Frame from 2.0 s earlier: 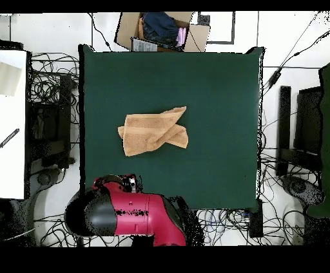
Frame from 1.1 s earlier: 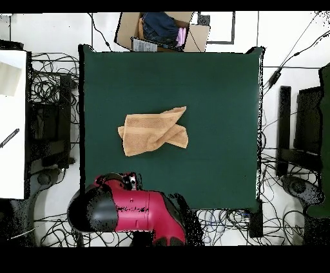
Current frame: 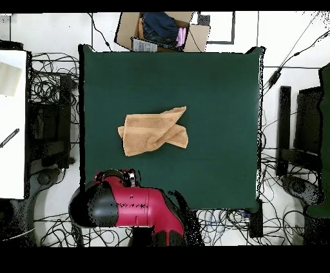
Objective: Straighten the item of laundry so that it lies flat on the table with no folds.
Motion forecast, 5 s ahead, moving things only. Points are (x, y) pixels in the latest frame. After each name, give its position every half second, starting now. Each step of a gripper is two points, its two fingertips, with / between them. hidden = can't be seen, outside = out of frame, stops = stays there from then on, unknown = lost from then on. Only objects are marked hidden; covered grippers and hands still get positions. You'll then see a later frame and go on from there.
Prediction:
gripper: (119, 170)/(131, 168) (118, 169)/(130, 168) (113, 163)/(125, 161) (113, 143)/(125, 142) (116, 128)/(128, 127) (120, 124)/(131, 124) (155, 120)/(168, 122) (193, 123)/(206, 126) (204, 124)/(217, 127) (193, 124)/(205, 126) (183, 128)/(195, 129)

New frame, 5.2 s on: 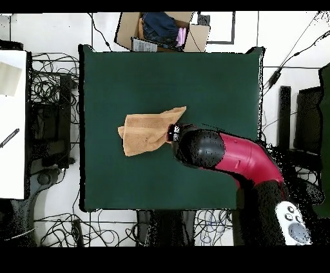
gripper: (178, 128)/(190, 129) (157, 127)/(168, 127) (151, 129)/(162, 128) (154, 129)/(165, 128) (157, 133)/(169, 133) (156, 135)/(170, 135) (156, 136)/(169, 136) (156, 129)/(169, 128) (175, 130)/(187, 130) (202, 130)/(214, 132) (217, 129)/(229, 131)

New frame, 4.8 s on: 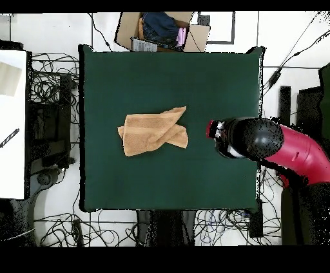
gripper: (215, 129)/(227, 131) (214, 129)/(226, 131) (188, 128)/(199, 128) (143, 129)/(154, 127) (150, 130)/(162, 128) (172, 107)/(184, 107) (172, 93)/(186, 93) (185, 98)/(198, 100) (179, 147)/(190, 149) (172, 157)/(183, 159) (173, 135)/(185, 137)

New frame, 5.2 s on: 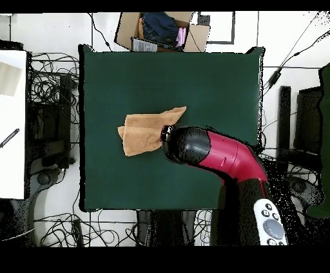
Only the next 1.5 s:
gripper: (173, 132)/(185, 134) (169, 133)/(180, 134) (167, 132)/(178, 133) (169, 127)/(181, 129)

